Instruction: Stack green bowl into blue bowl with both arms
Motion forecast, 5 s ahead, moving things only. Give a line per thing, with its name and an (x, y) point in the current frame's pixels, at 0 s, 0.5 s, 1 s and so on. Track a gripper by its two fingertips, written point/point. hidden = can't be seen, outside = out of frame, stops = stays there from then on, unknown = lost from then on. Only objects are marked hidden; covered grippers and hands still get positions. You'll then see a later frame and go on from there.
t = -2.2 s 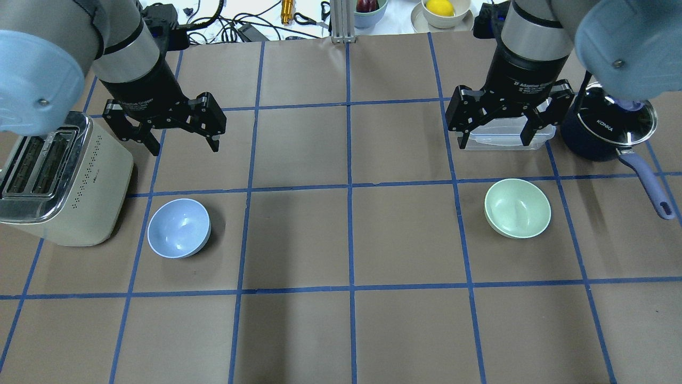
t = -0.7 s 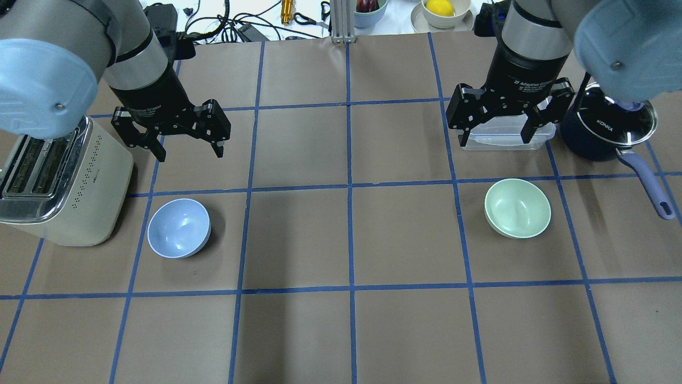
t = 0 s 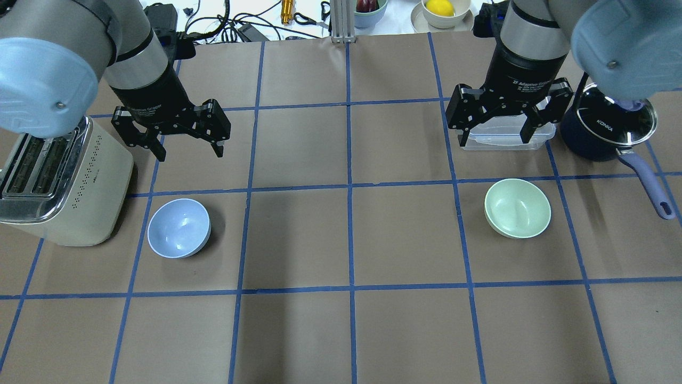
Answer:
blue bowl: (179, 228) (179, 228) (179, 228) (179, 228) (179, 228) (179, 228) (178, 225) (181, 217) (231, 181) (291, 162) (333, 173)
robot's left gripper: (166, 157)/(219, 153) (163, 160)/(213, 155) (148, 184)/(193, 176) (134, 208)/(177, 204) (130, 228)/(170, 226) (137, 234)/(173, 233) (147, 236)/(169, 236) (148, 219)/(150, 219) (182, 182)/(183, 182) (264, 169)/(266, 169) (313, 187)/(315, 186)

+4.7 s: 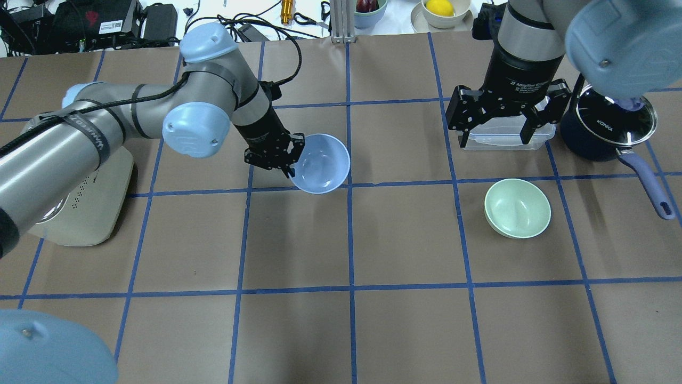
blue bowl: (320, 163) (341, 179) (350, 186) stops
green bowl: (518, 208) (518, 208) (518, 208) (518, 208) (518, 208) (518, 208) (518, 208) (518, 208) (532, 206) (531, 176) (486, 156)
robot's left gripper: (291, 174)/(293, 174) (319, 193)/(321, 192) (308, 188)/(327, 185) (244, 151)/(286, 150) (167, 125)/(218, 127) (142, 136)/(193, 139) (136, 148)/(187, 150) (138, 152)/(189, 154) stops
robot's right gripper: (464, 142)/(520, 139) (463, 142)/(519, 140) (463, 142)/(520, 139) (468, 145)/(524, 141) (465, 146)/(517, 142) (466, 168)/(511, 166) (469, 197)/(511, 195) (475, 209)/(512, 207) (497, 209)/(501, 209) (504, 183)/(506, 183) (448, 140)/(450, 141)

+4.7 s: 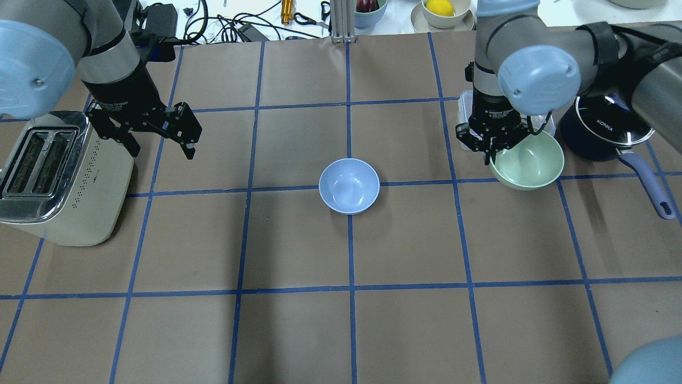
green bowl: (527, 159) (459, 155) (390, 150) (367, 162) (356, 177) (353, 181) stops
robot's left gripper: (139, 153)/(190, 155) (140, 154)/(190, 156) (141, 154)/(191, 156) (141, 154)/(191, 156) (141, 154)/(191, 156) (141, 154)/(191, 156) (147, 155)/(198, 155) (189, 149)/(240, 148) (194, 155)/(245, 158) (184, 159)/(235, 162) (182, 159)/(234, 162)
robot's right gripper: (490, 162)/(492, 162) (414, 135)/(416, 135) (352, 141)/(354, 142) (328, 162)/(329, 162) (325, 174)/(327, 174) (313, 168)/(340, 171) (339, 136)/(383, 139) (412, 119)/(465, 116) (444, 120)/(500, 121) (460, 103)/(517, 109) (465, 120)/(523, 127)

